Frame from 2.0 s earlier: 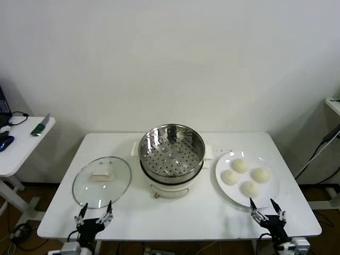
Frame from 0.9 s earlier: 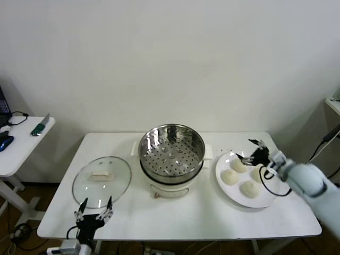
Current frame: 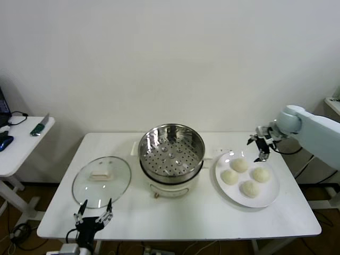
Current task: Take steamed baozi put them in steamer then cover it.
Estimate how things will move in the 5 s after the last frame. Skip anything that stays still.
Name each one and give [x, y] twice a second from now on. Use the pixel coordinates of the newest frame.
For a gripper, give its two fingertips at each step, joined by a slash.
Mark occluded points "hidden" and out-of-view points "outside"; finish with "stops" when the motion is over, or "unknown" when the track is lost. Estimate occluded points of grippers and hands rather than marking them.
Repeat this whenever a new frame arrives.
white baozi: [240, 165] [240, 165] [239, 165] [238, 165] [236, 152] [214, 129] [194, 124] [185, 132] [175, 140] [172, 141] [172, 141]
robot's right gripper: [248, 146]/[254, 163] [242, 152]/[248, 168] [241, 157]/[246, 172] [240, 158]/[244, 171] [237, 148]/[242, 160] [209, 113]/[220, 124] [173, 128]/[188, 134] [168, 139]/[183, 141] [168, 139]/[182, 142] [166, 137]/[183, 142] [178, 121]/[196, 129]

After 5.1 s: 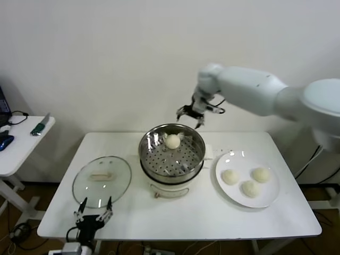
white baozi: [229, 177] [229, 177] [229, 177] [229, 177] [230, 174] [231, 169] [225, 143] [192, 129] [166, 138] [159, 150] [158, 153]
robot's right gripper: [187, 117]/[204, 127] [231, 133]/[242, 150] [237, 159]/[243, 176] [231, 166]/[237, 183] [230, 169]/[235, 184] [231, 164]/[235, 178] [226, 133]/[231, 148] [190, 120]/[194, 136] [165, 131]/[169, 147] [161, 143]/[164, 158] [158, 146]/[161, 160]

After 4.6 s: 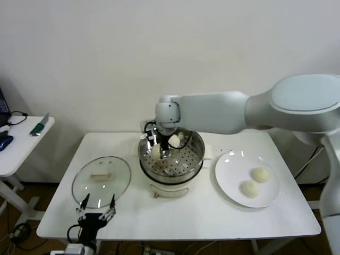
white baozi: [250, 189] [250, 189] [250, 189] [250, 189] [250, 189] [250, 189] [250, 189] [250, 188] [247, 183] [232, 167] [201, 146]
robot's left gripper: [89, 193]/[113, 193] [87, 193]/[112, 193] [87, 193]/[112, 193] [87, 193]/[111, 193] [87, 194]/[111, 194] [86, 197]/[110, 197] [85, 199]/[110, 199] [85, 199]/[110, 198] [85, 199]/[110, 199] [82, 200]/[107, 200] [81, 199]/[106, 198]
robot's right gripper: [160, 144]/[164, 159] [157, 146]/[160, 161] [157, 143]/[161, 160] [184, 133]/[189, 151] [233, 146]/[240, 165] [252, 165]/[259, 184] [252, 177]/[258, 195] [250, 181]/[255, 197] [247, 180]/[252, 195] [234, 151]/[243, 165] [193, 136]/[208, 147]

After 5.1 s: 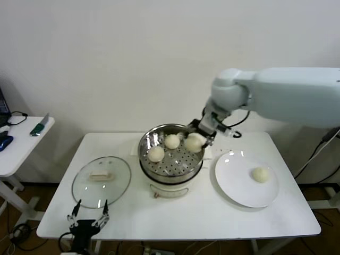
white baozi: [195, 142] [180, 158] [171, 168] stops
white baozi: [260, 175] [260, 175] [260, 175] [260, 175] [260, 175] [260, 175] [260, 175] [260, 174] [259, 174] [258, 170] [251, 152]
robot's right gripper: [186, 140]/[202, 150] [169, 159]/[185, 165] [164, 167]/[180, 172] [162, 164]/[182, 171] [192, 140]/[209, 154] [246, 141]/[257, 159] [265, 154]/[275, 172] [263, 163]/[271, 180] [259, 165]/[266, 180] [259, 167]/[264, 178] [252, 147]/[256, 158]

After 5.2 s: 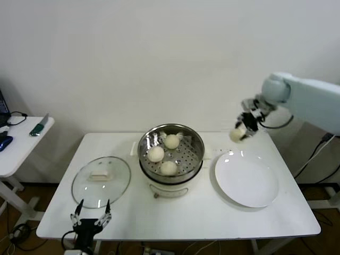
white baozi: [238, 134] [213, 134] [195, 145] [187, 153] stops
robot's left gripper: [83, 199]/[108, 198] [84, 197]/[109, 197] [83, 197]/[108, 197] [84, 197]/[109, 197] [84, 196]/[109, 196] [84, 194]/[109, 194] [88, 189]/[113, 190] [86, 186]/[112, 189] [80, 183]/[106, 188] [74, 184]/[93, 193] [83, 182]/[93, 193]
robot's right gripper: [237, 129]/[242, 140] [202, 121]/[207, 133] [187, 138]/[192, 150] [187, 147]/[192, 158] [185, 140]/[192, 157] [181, 115]/[181, 134] [206, 89]/[193, 104] [252, 111]/[233, 118] [278, 161]/[257, 162] [276, 187]/[255, 187] [275, 195]/[253, 194]

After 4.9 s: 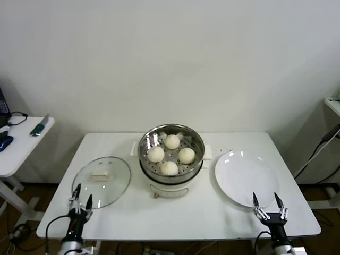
glass lid with white handle: [101, 182] [101, 182] [101, 182] [101, 182] [101, 181] [95, 176] [88, 163] [106, 156] [134, 149] [149, 149] [164, 149]
robot's left gripper: [79, 184]/[92, 194] [89, 175]/[96, 185] [95, 167]/[99, 177] [95, 163]/[98, 173] [97, 167]/[98, 170] [93, 163]/[94, 164] [80, 148]/[81, 149] [96, 139]/[97, 141] [124, 131]/[125, 133] [153, 127]/[153, 128] [167, 128]/[167, 129]
robot's right gripper: [275, 193]/[254, 192] [275, 198]/[254, 197] [276, 200]/[254, 199] [277, 201]/[255, 199] [277, 201]/[254, 199] [278, 200]/[255, 199] [278, 198]/[255, 198] [274, 196]/[251, 196] [276, 194]/[253, 194] [281, 193]/[258, 193] [283, 193]/[260, 193]

